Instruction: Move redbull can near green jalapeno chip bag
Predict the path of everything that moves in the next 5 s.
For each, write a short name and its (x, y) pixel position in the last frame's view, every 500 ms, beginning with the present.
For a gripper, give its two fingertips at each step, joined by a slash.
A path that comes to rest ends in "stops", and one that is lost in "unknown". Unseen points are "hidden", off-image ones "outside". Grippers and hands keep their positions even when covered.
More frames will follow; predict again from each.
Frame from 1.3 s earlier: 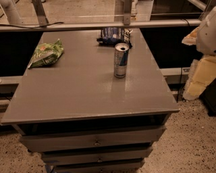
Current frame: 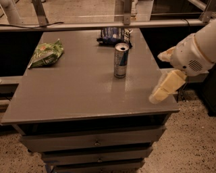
silver and blue Red Bull can: (121, 60) (121, 60) (121, 60) (120, 60) (116, 60) (114, 52) (114, 47) (111, 46) (100, 41) (79, 37) (69, 41)
robot gripper with yellow fingers: (152, 101)/(159, 56) (135, 91)/(145, 53) (118, 81)/(131, 50) (104, 71)/(119, 48) (101, 63)/(109, 52) (103, 49)/(109, 40) (104, 43)/(110, 34) (101, 42)/(107, 33) (89, 36)/(96, 28) (67, 32)/(75, 25) (57, 36)/(66, 29)

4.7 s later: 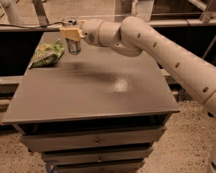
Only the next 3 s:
silver and blue Red Bull can: (72, 36) (67, 44) (66, 46) stops
robot gripper with yellow fingers: (60, 31)/(69, 24) (56, 38)/(64, 32) (54, 41)/(63, 35) (54, 42)/(62, 36) (55, 45)/(68, 36) (56, 49)/(77, 35) (57, 54)/(86, 35)

